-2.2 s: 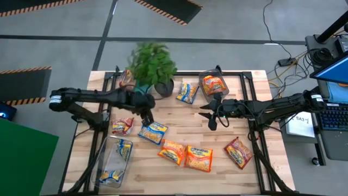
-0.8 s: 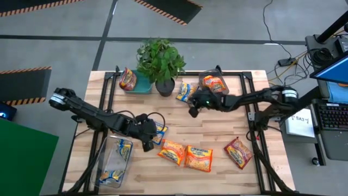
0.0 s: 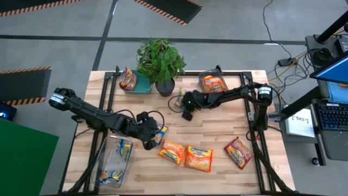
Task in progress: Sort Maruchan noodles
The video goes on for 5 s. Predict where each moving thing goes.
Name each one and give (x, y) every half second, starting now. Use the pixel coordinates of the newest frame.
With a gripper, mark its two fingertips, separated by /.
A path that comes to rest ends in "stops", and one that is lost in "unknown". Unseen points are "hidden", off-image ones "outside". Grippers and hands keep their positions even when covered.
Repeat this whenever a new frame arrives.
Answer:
blue noodle packet: (184, 99) (181, 121) (182, 121) (182, 121) (182, 121) (182, 121) (183, 121) (183, 121) (183, 121) (182, 122) (172, 127)
robot's left gripper: (159, 130)/(160, 132) (167, 129)/(168, 131) (176, 125)/(177, 128) (175, 115)/(179, 119) (172, 111)/(179, 115) (172, 109)/(178, 113) (175, 113)/(179, 116) (180, 116)/(183, 118) (182, 118)/(183, 118) (181, 119)/(181, 119) (168, 125)/(168, 125)
robot's right gripper: (185, 107)/(185, 107) (183, 127)/(183, 127) (189, 125)/(189, 125) (188, 126)/(188, 126) (188, 127)/(188, 127) (188, 128)/(188, 128) (187, 127)/(187, 127) (187, 127)/(187, 127) (188, 126)/(188, 126) (193, 121)/(193, 121) (191, 121)/(190, 115)

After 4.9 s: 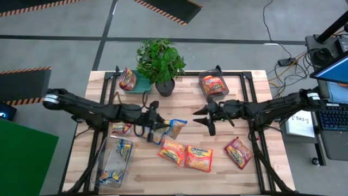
blue noodle packet: (175, 128) (163, 121) (162, 121) (159, 124) (154, 128) (141, 135) (128, 143) (119, 148) (117, 152) (117, 157) (117, 157)
robot's left gripper: (171, 125)/(171, 125) (160, 119)/(160, 119) (157, 118)/(157, 118) (155, 117)/(155, 118) (142, 101)/(143, 107) (140, 103)/(141, 108) (140, 103)/(140, 108) (140, 104)/(140, 109) stops
robot's right gripper: (193, 120)/(193, 115) (176, 125)/(175, 115) (159, 122)/(159, 113) (157, 120)/(157, 119) (154, 129)/(154, 128) (138, 138)/(138, 137) (125, 143)/(125, 143) (122, 144)/(122, 143) (123, 149)/(123, 145) (125, 147)/(125, 147) (145, 143)/(145, 143)

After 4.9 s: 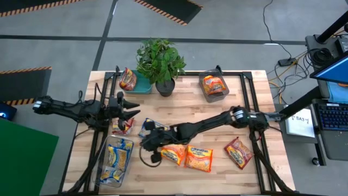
robot's left gripper: (140, 106)/(141, 110) (143, 107)/(144, 112) (148, 115)/(149, 118) (133, 121)/(135, 123) (134, 123)/(138, 127) (131, 125)/(136, 128) (130, 123)/(134, 126) (131, 123)/(132, 124) (139, 123)/(139, 123) (138, 121)/(139, 121) (132, 122)/(138, 127)
robot's right gripper: (140, 144)/(140, 144) (170, 142)/(170, 142) (185, 133)/(185, 133) (189, 122)/(189, 122) (198, 117)/(198, 117) (200, 117)/(200, 117) stops

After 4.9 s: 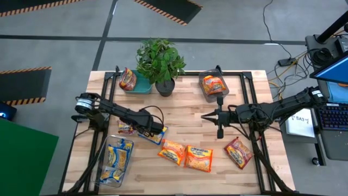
dark red noodle packet: (127, 126) (127, 126) (129, 125) (131, 119) (131, 108) (129, 90) (128, 75) (131, 73) (135, 74) (139, 78) (143, 82)
robot's left gripper: (131, 122)/(137, 126) (131, 122)/(137, 127) (134, 123)/(138, 126) (139, 122)/(139, 122) (141, 104)/(141, 104) (130, 86)/(130, 86) (126, 75)/(126, 75) (129, 70)/(129, 70) (136, 73)/(136, 73) (144, 77)/(144, 77) (147, 78)/(148, 78)

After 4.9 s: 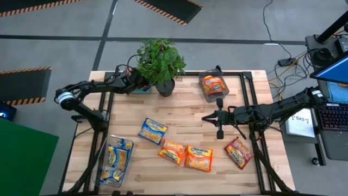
orange noodle packet: (198, 158) (198, 158) (198, 158) (198, 158) (198, 157) (198, 155) (198, 153) (198, 152) (195, 147) (193, 135) (194, 132)
robot's left gripper: (147, 79)/(147, 79) (145, 78)/(148, 79) (149, 93)/(153, 95) (161, 118)/(164, 122) (172, 123)/(174, 128) (175, 122)/(177, 127) (175, 121)/(176, 126) (176, 123)/(177, 128) (177, 124)/(177, 129) (178, 126)/(178, 131) (187, 133)/(186, 138)
robot's right gripper: (201, 119)/(201, 119) (202, 119)/(202, 119) (201, 119)/(201, 119) (198, 128)/(198, 128) (212, 158)/(212, 158) (202, 158)/(202, 158) (197, 133)/(197, 133) (201, 146)/(201, 146) (197, 148)/(197, 148) (193, 125)/(193, 125) (208, 123)/(208, 123)

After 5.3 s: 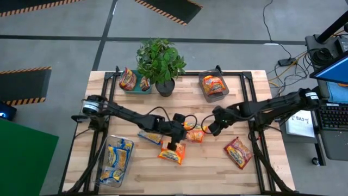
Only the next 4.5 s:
orange noodle packet: (195, 132) (195, 132) (196, 132) (194, 132) (191, 133) (192, 124) (207, 87) (216, 73) (208, 76) (205, 81)
robot's left gripper: (187, 134)/(186, 138) (187, 133)/(187, 135) (186, 133)/(185, 134) (186, 132)/(185, 134) (183, 132)/(183, 133) (180, 132)/(180, 133) (175, 132)/(175, 133) (172, 130)/(172, 132) stops
robot's right gripper: (213, 127)/(213, 127) (206, 131)/(211, 129) (201, 131)/(208, 128) (192, 134)/(195, 130) (193, 131)/(193, 131) (194, 122)/(194, 122) (208, 91)/(209, 91) (220, 74)/(220, 73) (208, 78)/(208, 77) (208, 83)/(208, 83)

